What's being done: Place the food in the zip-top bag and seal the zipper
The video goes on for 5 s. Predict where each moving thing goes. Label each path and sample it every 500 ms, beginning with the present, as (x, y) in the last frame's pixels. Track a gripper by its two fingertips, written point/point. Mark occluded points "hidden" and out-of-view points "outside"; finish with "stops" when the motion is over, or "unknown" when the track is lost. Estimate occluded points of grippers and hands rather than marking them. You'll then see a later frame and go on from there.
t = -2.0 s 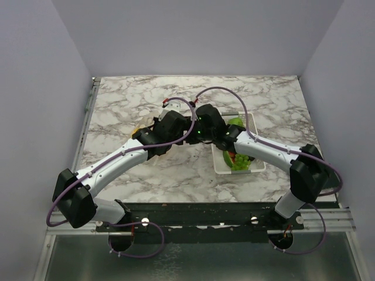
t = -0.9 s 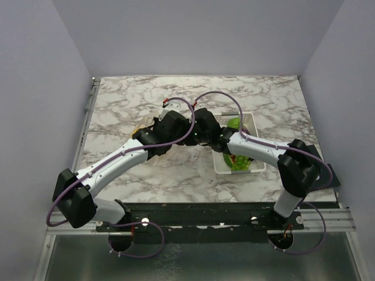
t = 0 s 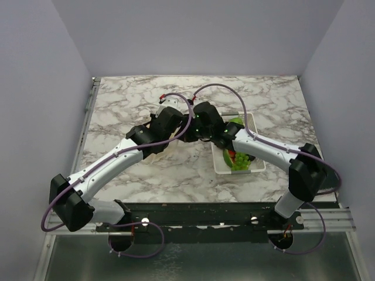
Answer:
clear zip-top bag with yellow food: (165, 140) (171, 141) (174, 145) (175, 148) (166, 143) (161, 138) (161, 142) stops
robot's left gripper: (158, 130)/(158, 130) (160, 136)/(160, 136) (163, 136)/(163, 136) (162, 143)/(162, 143) (157, 123)/(157, 123) (154, 116)/(154, 116) (157, 128)/(157, 128) (158, 129)/(158, 129) (160, 129)/(160, 129) stops
robot's right gripper: (176, 137)/(176, 137) (180, 132)/(180, 132) (185, 133)/(185, 133) (189, 142)/(189, 142) (183, 130)/(183, 130) (177, 128)/(177, 128) (184, 141)/(184, 141) (184, 135)/(189, 135) (194, 126)/(208, 124) (216, 118)/(234, 117) (226, 119)/(245, 120)

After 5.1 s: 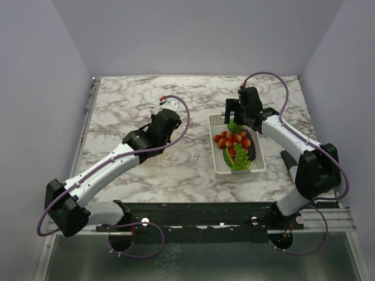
round green fruit: (236, 125) (236, 125) (235, 125) (232, 120) (227, 114) (209, 122) (191, 132) (180, 134) (176, 142) (171, 144) (165, 146)
robot's right gripper: (227, 119)/(246, 120) (227, 125)/(245, 126) (230, 126)/(241, 127) (231, 118)/(242, 119) (223, 115)/(234, 115) (204, 126)/(212, 122) (189, 137)/(196, 132) (177, 139)/(185, 133) (172, 147)/(180, 142) (168, 149)/(180, 140) (171, 144)/(185, 135)

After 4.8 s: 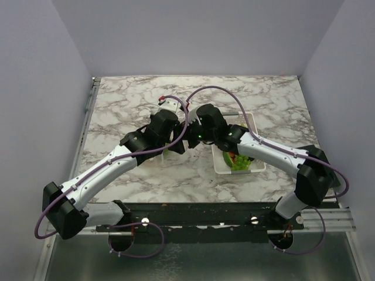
green grape bunch: (241, 157) (241, 157) (241, 157) (241, 157) (241, 158) (241, 159) (240, 158) (239, 154) (237, 152) stops
robot's right gripper: (169, 148)/(181, 139) (180, 136)/(196, 128) (204, 133)/(223, 128) (226, 142)/(243, 140) (231, 150)/(242, 149) (238, 154)/(248, 154) (238, 151)/(243, 151) (236, 139)/(236, 139) (232, 135)/(242, 135) (244, 139)/(254, 140) (248, 145)/(256, 145)

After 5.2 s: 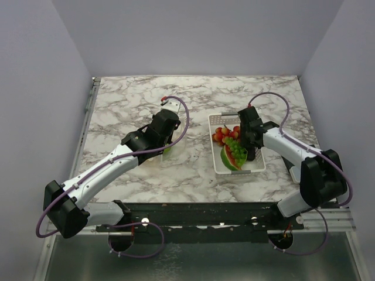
purple eggplant: (250, 145) (249, 144) (246, 144) (246, 140) (249, 136) (247, 135) (235, 133) (222, 130) (204, 133) (188, 133) (181, 128)
green grape bunch: (236, 151) (234, 153) (231, 155) stops
robot's right gripper: (245, 144)/(254, 144) (242, 141)/(255, 142) (241, 145)/(253, 145) (244, 144)/(253, 144) (246, 136)/(256, 137) (249, 134)/(259, 135) (238, 130)/(248, 130) (218, 135)/(225, 133) (199, 139)/(204, 136) (180, 137)/(186, 135) (172, 129)/(179, 129)

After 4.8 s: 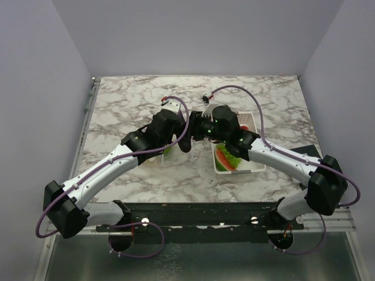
purple eggplant: (183, 131) (179, 125) (177, 123) (177, 124) (175, 130) (170, 144) (168, 151) (169, 152) (169, 153) stops
robot's right gripper: (175, 132)/(182, 131) (171, 125)/(179, 126) (171, 123)/(179, 126) (170, 126)/(178, 129) (168, 126)/(180, 130) (169, 126)/(182, 129) (179, 127)/(190, 127) (183, 138)/(193, 134) (178, 145)/(186, 140) (177, 150)/(185, 144) (179, 155)/(187, 149)

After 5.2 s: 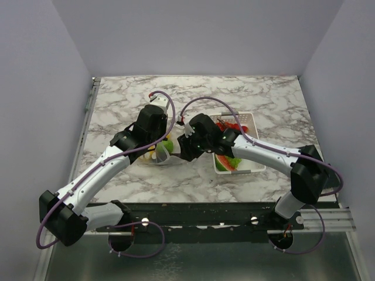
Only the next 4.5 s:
clear zip-top bag with yellow food: (161, 146) (161, 147) (165, 144) (173, 127) (179, 113) (180, 122) (183, 136) (186, 148) (186, 153) (186, 155)
round green fruit: (165, 146) (165, 148) (167, 145) (177, 130) (186, 116) (187, 117) (188, 127) (192, 142) (193, 151) (194, 156)
purple eggplant: (167, 156) (167, 156) (169, 155) (176, 144) (186, 134) (189, 135) (190, 140) (188, 145) (185, 149) (186, 151)
robot's left gripper: (163, 127)/(163, 128) (163, 128)/(164, 128) (169, 129)/(169, 130) (175, 131)/(175, 131) (176, 132)/(176, 132) (185, 134)/(185, 134) (190, 132)/(190, 132) (190, 132)/(190, 132) (190, 130)/(191, 130) (191, 129)/(193, 130)
robot's right gripper: (181, 157)/(187, 153) (181, 159)/(185, 157) (179, 157)/(183, 155) (184, 148)/(188, 146) (195, 141)/(199, 140) (203, 132)/(207, 132) (198, 132)/(201, 132) (200, 131)/(203, 131) (195, 140)/(198, 140) (193, 142)/(196, 142)

